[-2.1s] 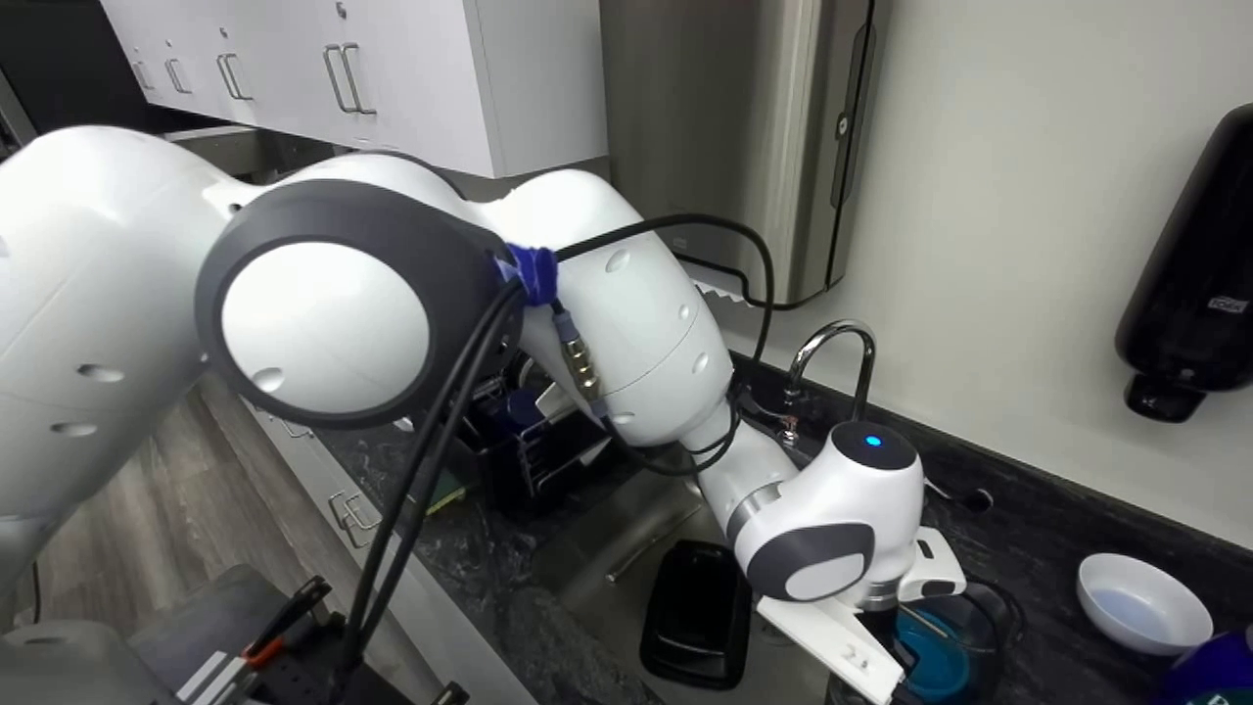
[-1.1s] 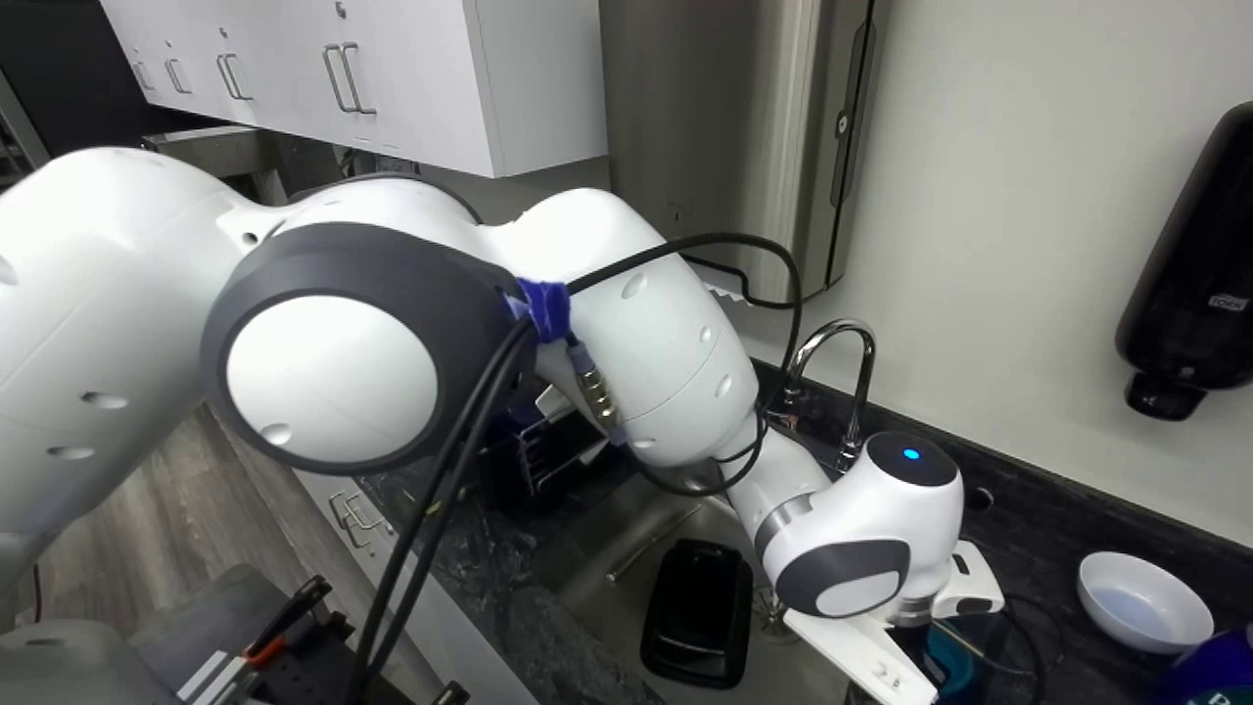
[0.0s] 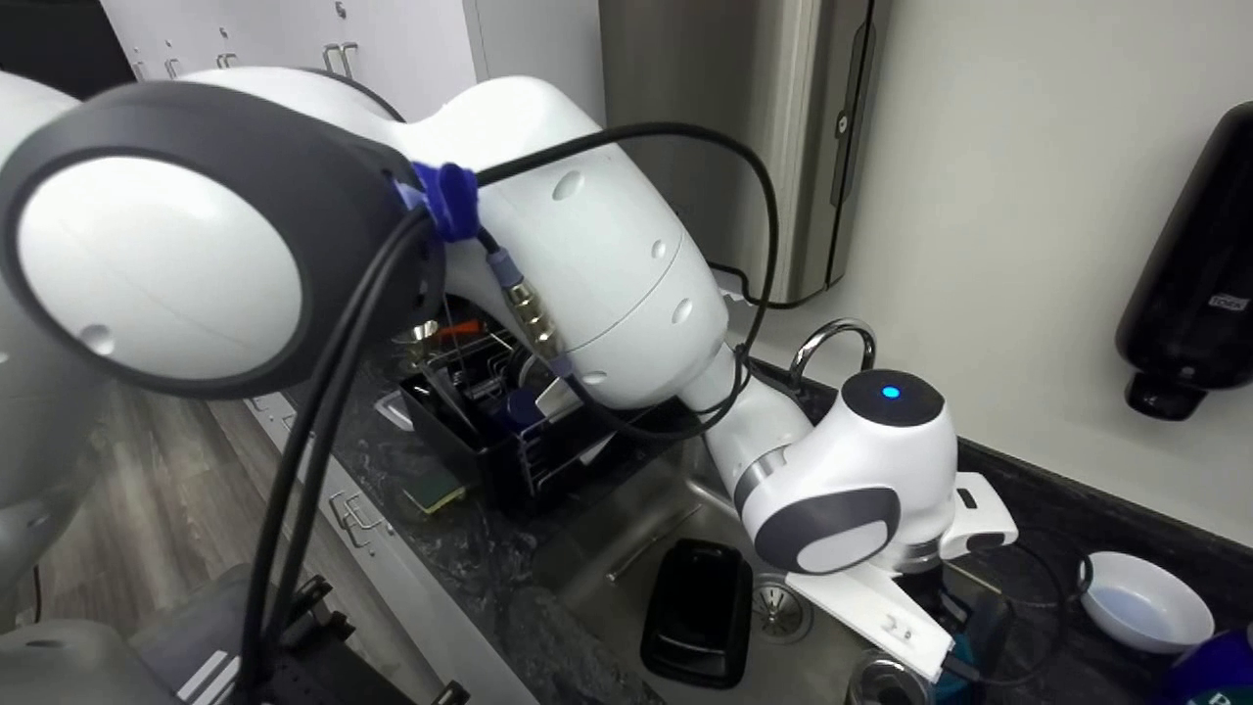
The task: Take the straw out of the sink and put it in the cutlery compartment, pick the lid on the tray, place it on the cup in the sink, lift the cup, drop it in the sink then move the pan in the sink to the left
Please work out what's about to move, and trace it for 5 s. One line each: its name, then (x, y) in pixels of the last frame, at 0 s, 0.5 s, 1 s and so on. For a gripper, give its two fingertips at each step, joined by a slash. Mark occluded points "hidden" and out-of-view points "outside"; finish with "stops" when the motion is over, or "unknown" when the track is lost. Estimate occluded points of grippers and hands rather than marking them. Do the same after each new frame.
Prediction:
gripper: (906, 623)/(905, 623) (897, 597)/(882, 592) (915, 604)/(857, 581) (916, 582)/(839, 557) (922, 575)/(844, 556) (924, 580)/(847, 569) (931, 594)/(855, 587) (937, 615)/(862, 608) (933, 627)/(860, 620) (931, 644)/(858, 635) (937, 657)/(863, 647)

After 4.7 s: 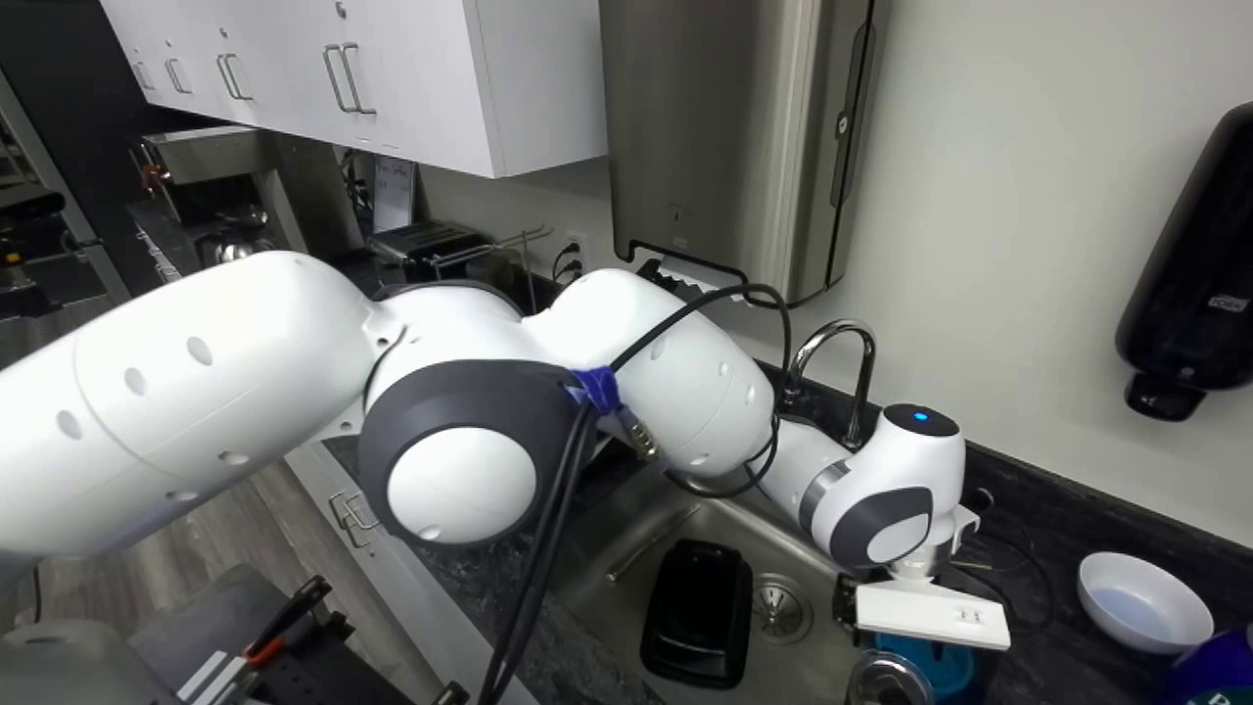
dark blue cup with clear lid: (887, 687) (891, 688) (895, 689) (900, 689) (910, 687) (888, 678) (860, 670) (834, 662) (839, 656) (843, 651) (823, 646)
gripper: (933, 649)/(860, 640) (933, 660)/(867, 652) (913, 665)/(885, 662) (906, 665)/(892, 664) (924, 679)/(909, 677) (908, 663)/(892, 660) (867, 634)/(851, 632) (846, 625)/(831, 623) (843, 618)/(829, 620) (851, 620)/(839, 627) (830, 614)/(819, 621)

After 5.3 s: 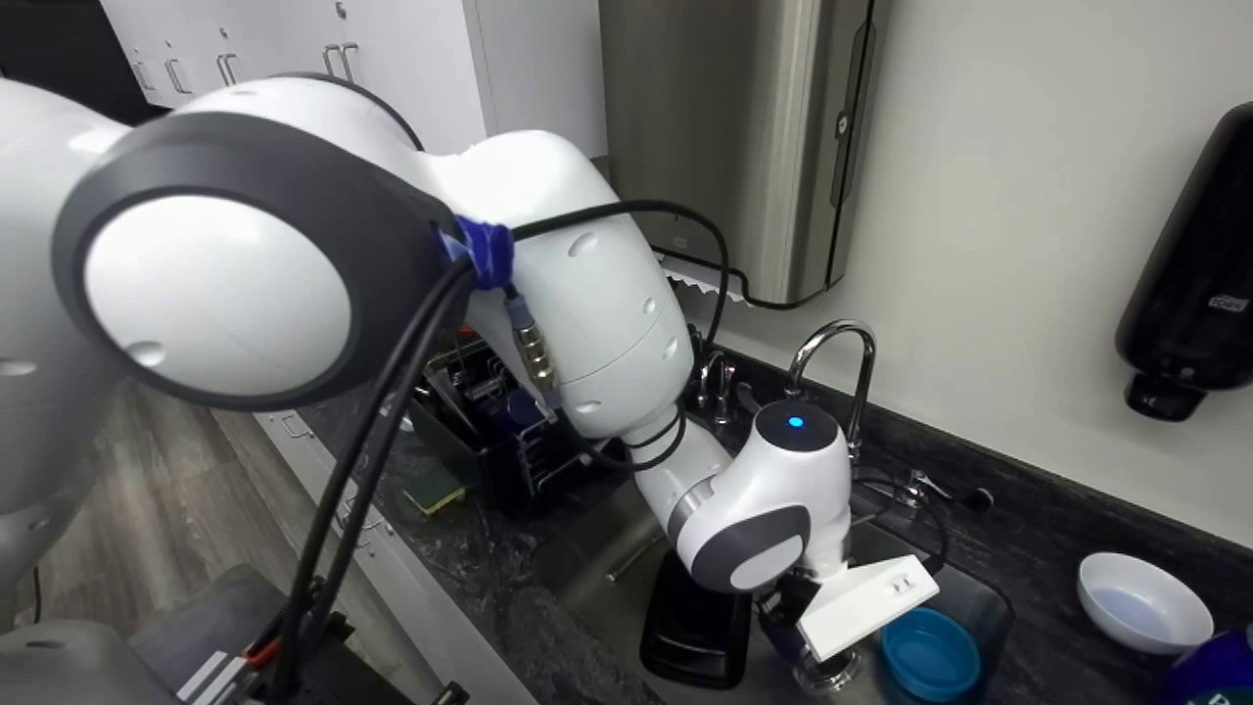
dark blue cup with clear lid: (809, 642) (815, 647) (822, 652) (811, 658) (793, 666) (756, 685) stops
gripper: (820, 618)/(809, 624) (826, 621)/(815, 628) (835, 626)/(825, 632) (861, 614)/(821, 639) (877, 600)/(822, 637) (881, 608)/(824, 644) (884, 609)/(826, 645) (887, 577)/(832, 612) (878, 571)/(827, 607) (877, 572)/(826, 607) (866, 562)/(816, 596)

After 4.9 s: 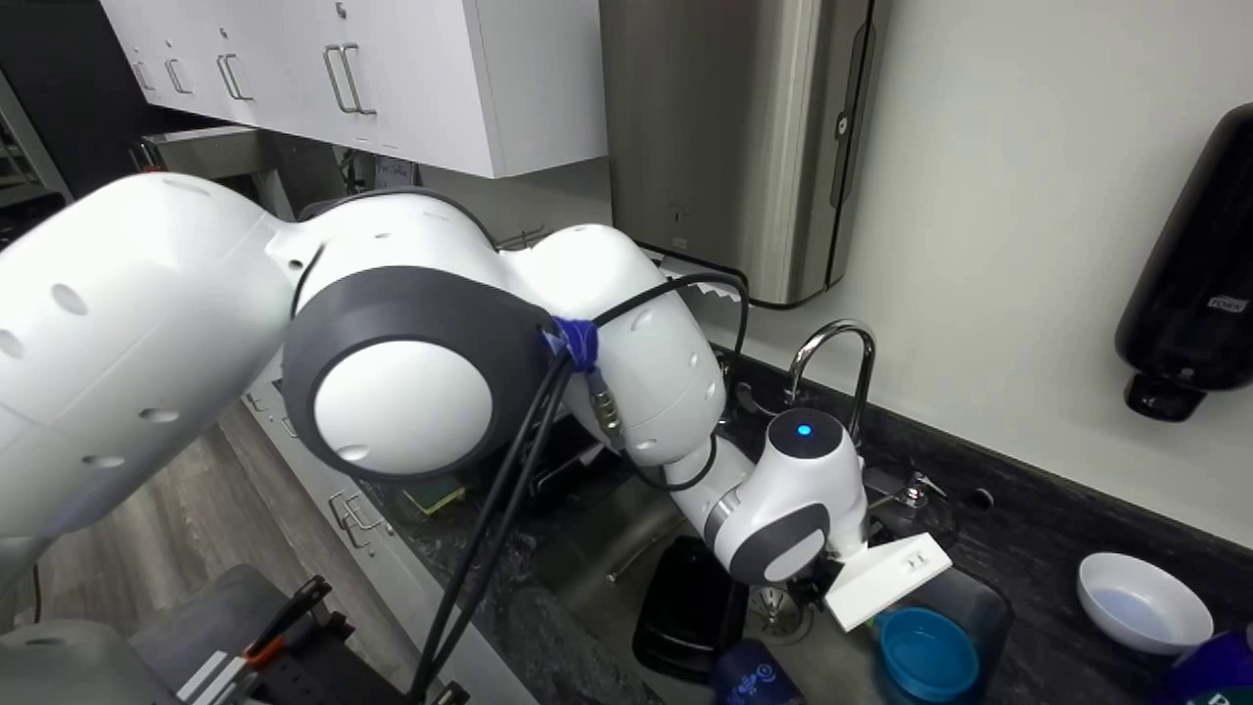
gripper: (873, 568)/(822, 602) (855, 552)/(808, 586) (857, 559)/(815, 598) (866, 569)/(828, 613) (869, 568)/(834, 613) (872, 566)/(838, 612) (872, 572)/(839, 618) (869, 582)/(851, 607) stops

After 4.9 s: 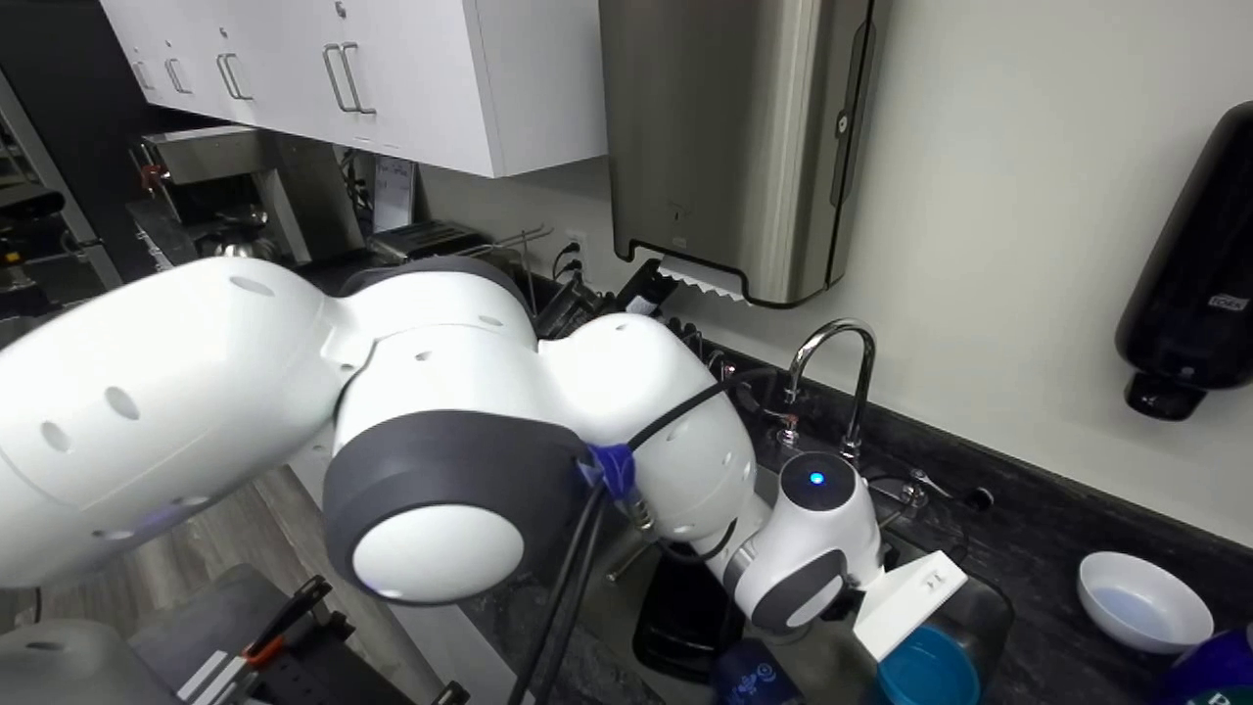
blue pan with green handle: (916, 660) (896, 645) (863, 656) (843, 675) (835, 682) (835, 662) (825, 642) (805, 613) (788, 587) (770, 560) (754, 549)
gripper: (869, 593)/(856, 606) (853, 573)/(838, 587) (826, 572)/(810, 584) (807, 605)/(790, 617) (810, 586)/(791, 597) (809, 549)/(788, 560) (797, 538)/(776, 550) (774, 515)/(755, 527) (753, 497)/(735, 511) (733, 477)/(716, 492) (710, 474)/(695, 490)

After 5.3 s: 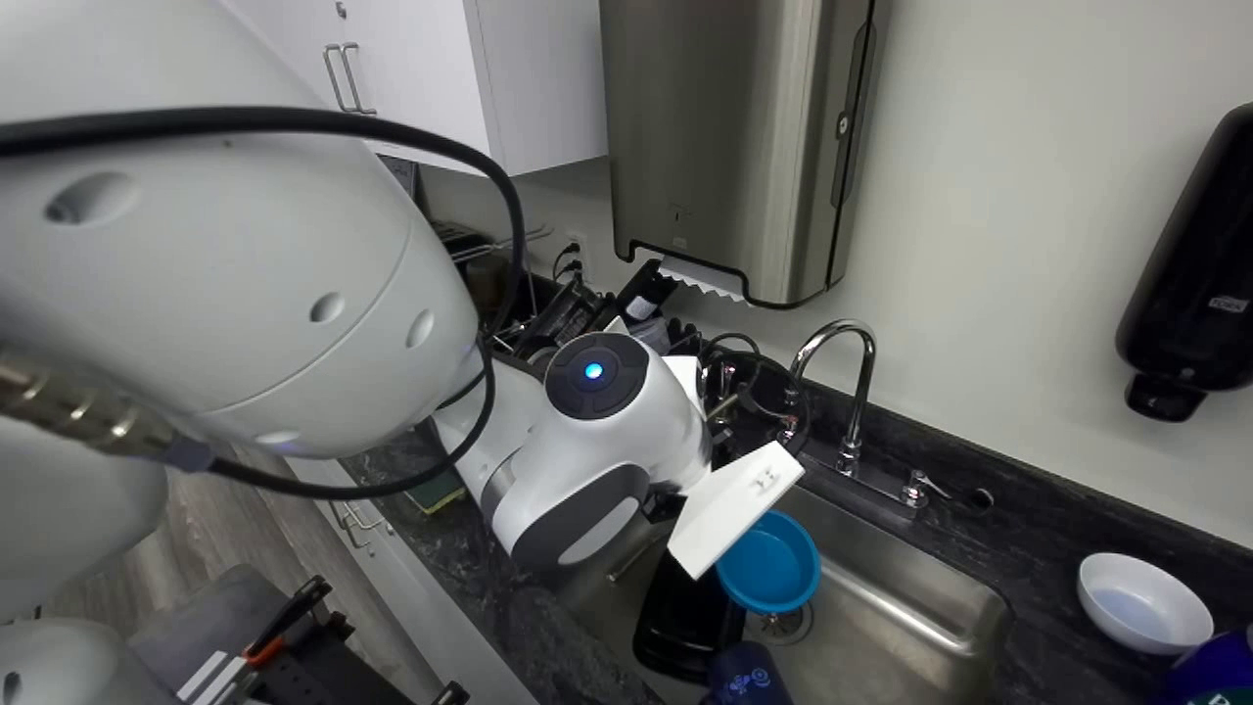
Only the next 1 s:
blue pan with green handle: (756, 552) (750, 547) (692, 500)
gripper: (716, 478)/(700, 494) (713, 476)/(697, 492) (648, 437)/(635, 455)

